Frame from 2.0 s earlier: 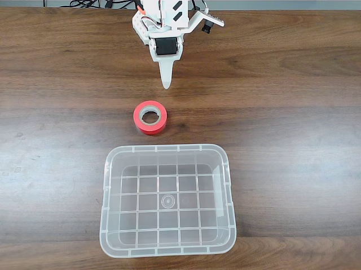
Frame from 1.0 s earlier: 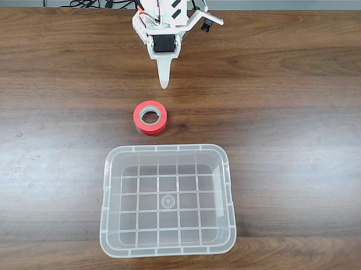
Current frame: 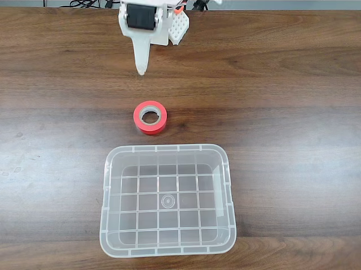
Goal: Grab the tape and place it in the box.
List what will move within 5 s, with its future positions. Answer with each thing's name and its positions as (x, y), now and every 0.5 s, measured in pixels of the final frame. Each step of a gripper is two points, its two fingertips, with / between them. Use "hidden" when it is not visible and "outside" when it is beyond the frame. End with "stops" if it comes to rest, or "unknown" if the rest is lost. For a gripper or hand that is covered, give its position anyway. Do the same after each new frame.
red tape roll: (150, 118) (150, 118) (150, 118) (150, 118) (150, 116) (148, 112) (141, 105) (142, 82) (151, 92) (165, 158) (171, 182)
gripper: (141, 80)/(141, 80) (144, 112)/(144, 112) (146, 112)/(146, 111) (147, 109)/(147, 99) (149, 110)/(149, 101) (149, 112)/(149, 109) (139, 109)/(140, 106) (146, 81)/(145, 78) (153, 83)/(153, 81) (166, 152)/(165, 149) (179, 194)/(178, 189)

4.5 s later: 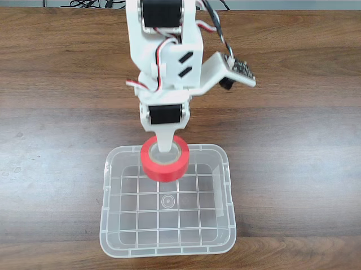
red tape roll: (165, 158) (171, 182) (178, 206) (182, 220) stops
gripper: (166, 152)/(165, 149) (179, 194)/(178, 189) (179, 196)/(177, 186) (177, 176)/(176, 170) (175, 126)/(175, 126) (172, 69)/(172, 69) (177, 86)/(177, 86) (168, 92)/(168, 92) stops

